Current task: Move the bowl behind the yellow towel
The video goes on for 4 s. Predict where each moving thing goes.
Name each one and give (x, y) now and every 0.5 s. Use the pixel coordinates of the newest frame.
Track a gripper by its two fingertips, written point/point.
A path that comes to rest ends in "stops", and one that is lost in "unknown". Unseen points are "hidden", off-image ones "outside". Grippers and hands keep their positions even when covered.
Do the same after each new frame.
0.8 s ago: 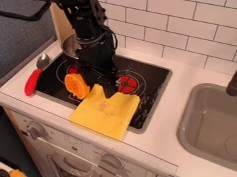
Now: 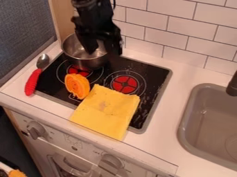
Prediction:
steel bowl: (87, 50) (87, 50) (87, 50) (88, 50) (91, 50) (133, 62) (144, 69) (145, 73) (145, 73)
black robot gripper: (91, 53)/(114, 61) (100, 51)/(119, 58) (101, 56)/(117, 64) (105, 59)/(109, 61) (106, 52)/(110, 54) (147, 65)/(152, 67) (157, 78)/(162, 81) (148, 69)/(162, 77) (122, 62)/(146, 75)

